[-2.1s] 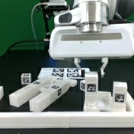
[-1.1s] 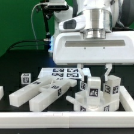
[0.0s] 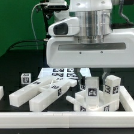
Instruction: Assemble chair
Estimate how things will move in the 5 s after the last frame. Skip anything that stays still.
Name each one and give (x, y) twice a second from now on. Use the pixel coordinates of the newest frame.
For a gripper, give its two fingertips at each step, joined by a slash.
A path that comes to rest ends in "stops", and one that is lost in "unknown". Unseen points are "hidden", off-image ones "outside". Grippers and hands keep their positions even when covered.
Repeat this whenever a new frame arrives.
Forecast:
white chair leg: (92, 93) (93, 93) (98, 93) (98, 93) (97, 93) (94, 93) (93, 94) stops
white chair seat: (96, 102) (96, 102) (100, 103) (100, 103) (100, 103) (99, 103) (103, 104) (105, 104) (105, 104) (106, 104) (107, 104)
white chair leg: (112, 88) (112, 88) (116, 89) (116, 89) (116, 89) (116, 90) (120, 95) (121, 97) (121, 97) (121, 97) (122, 97)
gripper: (83, 85)/(101, 85) (87, 84)/(98, 86) (92, 84)/(99, 88) (86, 83)/(111, 86) (85, 87)/(112, 84) (92, 86)/(104, 86) (87, 85)/(93, 89) (87, 87)/(97, 90) (78, 89)/(104, 91) (80, 88)/(104, 87) (86, 88)/(98, 88)

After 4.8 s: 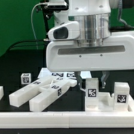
white chair leg: (92, 94) (94, 94) (96, 95) (96, 95) (96, 95) (96, 95) (96, 96) stops
white chair seat: (106, 104) (107, 104) (108, 104) stops
white chair leg: (121, 97) (123, 97) (125, 97) stops
gripper: (85, 88)/(98, 87) (90, 89)/(99, 92) (91, 88)/(96, 92) (82, 87)/(107, 91) (81, 89)/(108, 88) (88, 89)/(101, 90) (92, 88)/(96, 92) (87, 86)/(103, 93) (82, 89)/(109, 91) (84, 90)/(107, 89) (90, 89)/(101, 91)

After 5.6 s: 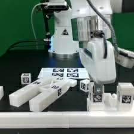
gripper: (94, 89)/(97, 93) (86, 88)/(105, 93) (83, 90)/(111, 91) (90, 90)/(103, 92) (94, 89)/(97, 93) (97, 89)/(96, 93) (95, 88)/(100, 95) (87, 89)/(107, 95) (87, 91)/(107, 93) (91, 90)/(97, 94) (95, 89)/(93, 93)

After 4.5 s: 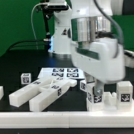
white chair seat: (108, 103) (108, 103) (108, 104) (108, 104) (108, 104) (108, 104) (108, 104) (108, 104) (108, 104) (106, 104) (104, 104)
white chair leg: (125, 96) (124, 97) (124, 97) (124, 97) (124, 97) (124, 97) (124, 97) (124, 97) (124, 97) (122, 96) (121, 95)
gripper: (91, 90)/(97, 94) (95, 89)/(93, 93) (97, 84)/(95, 93) (98, 78)/(99, 86) (97, 73)/(107, 79) (92, 73)/(110, 77) (92, 73)/(117, 73) (86, 76)/(111, 75) (83, 83)/(110, 84) (85, 99)/(110, 101) (74, 103)/(98, 106)

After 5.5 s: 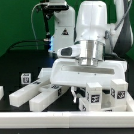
white chair leg: (94, 97) (94, 97) (85, 80) (81, 80) (79, 82) (79, 82) (77, 80) (73, 75) (79, 83) (82, 88) (83, 94)
white chair seat: (102, 104) (102, 104) (97, 87) (94, 82) (92, 82) (92, 81) (90, 79) (87, 72) (92, 77) (94, 79) (94, 81)
white chair leg: (119, 93) (119, 93) (112, 74) (108, 71) (105, 73) (105, 73) (103, 71) (100, 68) (107, 77) (109, 82) (110, 89)
gripper: (77, 104)/(93, 106) (79, 104)/(90, 105) (76, 87)/(87, 87) (74, 80)/(84, 81) (74, 80)/(84, 80) (74, 80)/(84, 80) (74, 79)/(84, 79) (70, 65)/(80, 68) (70, 68)/(79, 71) (75, 71)/(85, 74) (74, 73)/(84, 77)

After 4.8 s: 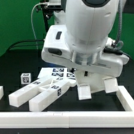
white chair leg: (84, 91) (81, 99) (88, 100) (87, 101) (86, 101) (85, 102) (86, 102) stops
white chair seat: (94, 80) (93, 84) (98, 85) (98, 85) (99, 86) (99, 86) (100, 86) stops
white chair leg: (110, 84) (109, 97) (115, 97) (113, 99) (112, 101) (111, 103) stops
gripper: (74, 72)/(84, 74) (75, 76)/(85, 80) (78, 77)/(88, 80) (83, 78)/(93, 81) (84, 79)/(94, 83) (81, 78)/(95, 84) (74, 71)/(98, 80) (67, 53)/(93, 60) (69, 55)/(96, 58) (51, 71)/(75, 73) (40, 77)/(63, 79)

